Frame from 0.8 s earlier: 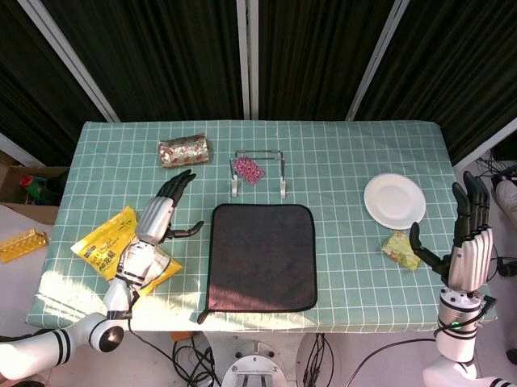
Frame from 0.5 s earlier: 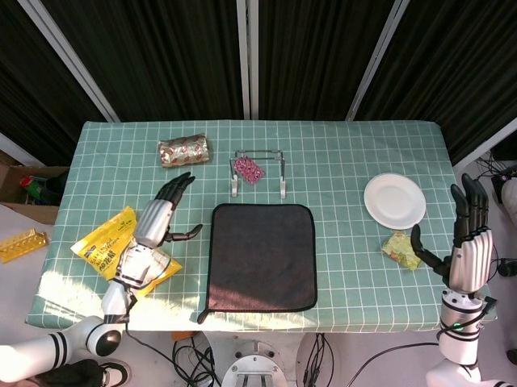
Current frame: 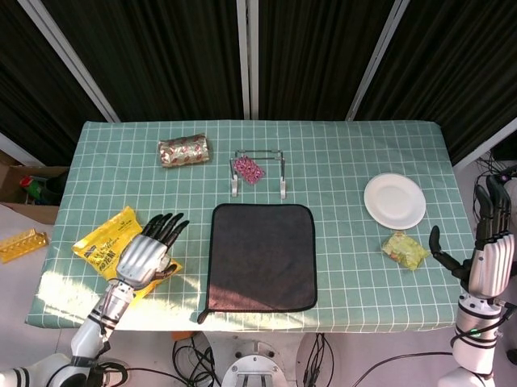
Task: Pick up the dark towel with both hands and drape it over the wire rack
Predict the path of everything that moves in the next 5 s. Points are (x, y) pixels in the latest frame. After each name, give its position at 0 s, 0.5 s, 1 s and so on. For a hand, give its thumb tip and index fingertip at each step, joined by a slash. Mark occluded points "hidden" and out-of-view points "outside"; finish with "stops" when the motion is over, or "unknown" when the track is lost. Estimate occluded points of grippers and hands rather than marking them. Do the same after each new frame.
dark towel with blue underside: (262, 258) (262, 258) (262, 258) (263, 257) (265, 256) (265, 256) (265, 256) (266, 254) (269, 249) (271, 247) (271, 246)
left robot hand: (175, 267)/(188, 222) (190, 301)/(212, 251) (200, 321)/(227, 268) (209, 314)/(234, 265) (222, 300)/(238, 267) (224, 295)/(231, 279) (224, 293)/(228, 283) (228, 282)/(232, 274) (236, 265)/(238, 258) (240, 256)/(243, 249) (238, 250)/(240, 244)
right robot hand: (435, 227)/(477, 186) (440, 232)/(482, 190) (441, 235)/(484, 194) (439, 237)/(480, 195) (438, 237)/(477, 196) (438, 237)/(476, 196) (431, 245)/(463, 205) (388, 282)/(393, 239) (338, 311)/(335, 265) (307, 309)/(306, 263) (304, 308)/(301, 269)

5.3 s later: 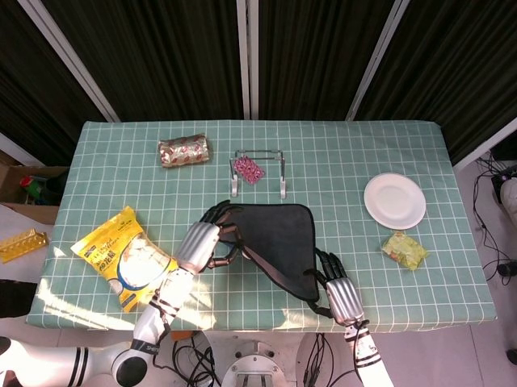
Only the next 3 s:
dark towel with blue underside: (271, 245) (271, 242) (270, 227) (266, 197) (255, 167) (253, 167) (258, 177)
left robot hand: (237, 249)/(240, 243) (236, 248)/(238, 242) (224, 224)/(229, 214) (211, 177)/(215, 166) (196, 136)/(198, 125) (190, 119)/(180, 103) (185, 147)/(171, 113)
right robot hand: (309, 302)/(305, 273) (313, 289)/(316, 275) (319, 247)/(319, 233) (315, 191)/(313, 176) (304, 148)/(303, 134) (287, 134)/(297, 100) (309, 180)/(320, 125)

